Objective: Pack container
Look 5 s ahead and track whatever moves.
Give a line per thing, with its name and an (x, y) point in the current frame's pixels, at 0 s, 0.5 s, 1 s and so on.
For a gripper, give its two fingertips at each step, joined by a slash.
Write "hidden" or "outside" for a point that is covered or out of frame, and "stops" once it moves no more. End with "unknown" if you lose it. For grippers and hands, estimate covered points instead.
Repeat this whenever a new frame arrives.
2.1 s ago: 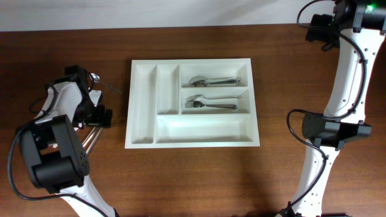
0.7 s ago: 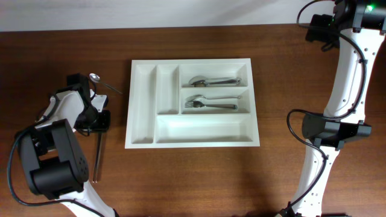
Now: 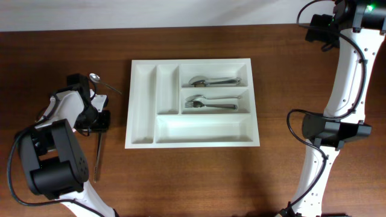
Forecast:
metal tongs: (98, 148) (100, 149) (93, 136) (94, 112) (147, 98) (195, 103) (198, 121) (197, 123) (198, 124) (199, 126) (200, 127)
robot's left gripper: (102, 132)/(106, 132) (102, 133)/(107, 133) (95, 116)/(99, 115) (95, 91)/(100, 91) (152, 81)/(156, 83) (208, 93)/(210, 97) (216, 113)/(217, 118) (213, 118)/(214, 122) (212, 126)/(212, 130) (217, 123)/(217, 127) (220, 125)/(220, 129)

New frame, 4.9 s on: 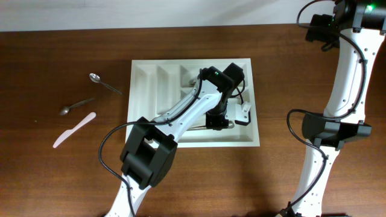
metal tongs: (200, 127) (202, 131) (203, 132) stops
robot's left gripper: (219, 125)/(219, 129) (222, 130)/(222, 133) (223, 132)/(223, 136) (223, 127)/(223, 141) (226, 125)/(225, 137) (231, 112)/(230, 124) (184, 60)/(190, 72) (112, 57)/(128, 58) (100, 65)/(120, 60) (86, 103)/(98, 88) (86, 117)/(89, 97)

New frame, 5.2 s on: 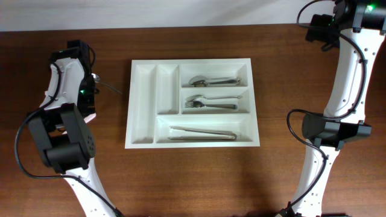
small dark metal spoon: hidden (76, 107) (76, 107) (76, 107) (76, 107) (76, 107) (76, 107) (76, 107) (77, 107) (77, 106) (84, 99)
robot's left gripper: (85, 117)/(84, 94) (77, 109)/(72, 87) (76, 121)/(72, 104) (76, 119)/(72, 106) (75, 115)/(71, 102) (74, 113)/(70, 101) (73, 112)/(70, 103) (73, 111)/(71, 105) (73, 111)/(73, 111) (74, 111)/(74, 111) (80, 101)/(80, 101)

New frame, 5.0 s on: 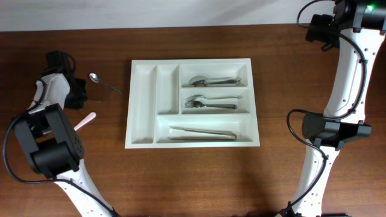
small dark metal spoon: (84, 99) (75, 83) (107, 79) (118, 86) (136, 89) (144, 96) stops
robot's left gripper: (80, 101)/(80, 101) (69, 77)/(69, 77) (108, 71)/(108, 71) (121, 78)/(121, 78) (138, 83)/(138, 83) (146, 93)/(146, 93) (143, 92)/(149, 92) (145, 89)/(152, 89) (143, 70)/(151, 70) (99, 58)/(110, 53) (89, 72)/(99, 66)

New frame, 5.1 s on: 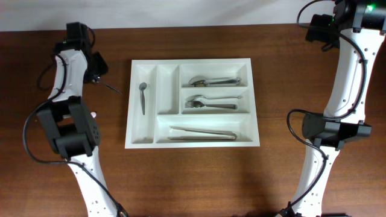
small shiny metal spoon: (104, 83) (104, 83) (104, 83) (104, 83) (102, 82) (98, 79) (96, 75) (95, 69) (95, 65) (103, 65) (122, 69)
robot's left gripper: (91, 78)/(102, 72) (89, 76)/(99, 71) (88, 75)/(96, 70) (89, 79)/(99, 73) (89, 79)/(99, 73) (93, 78)/(98, 75) (96, 76)/(96, 76) (96, 76)/(96, 76) (89, 58)/(90, 58) (89, 56)/(90, 56) (131, 64)/(131, 64)

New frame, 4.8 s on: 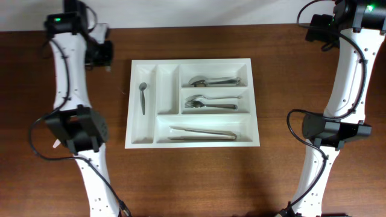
small shiny metal spoon: (107, 65) (138, 78) (140, 100) (143, 107) (148, 110) stops
robot's left gripper: (111, 63)/(111, 63) (143, 68)/(143, 68) (145, 87)/(145, 87) (144, 85)/(148, 87) (144, 83)/(148, 85) (140, 60)/(145, 61) (100, 72)/(107, 70) (95, 75)/(102, 75) (94, 75)/(101, 74) (99, 72)/(104, 72) (95, 67)/(101, 67)

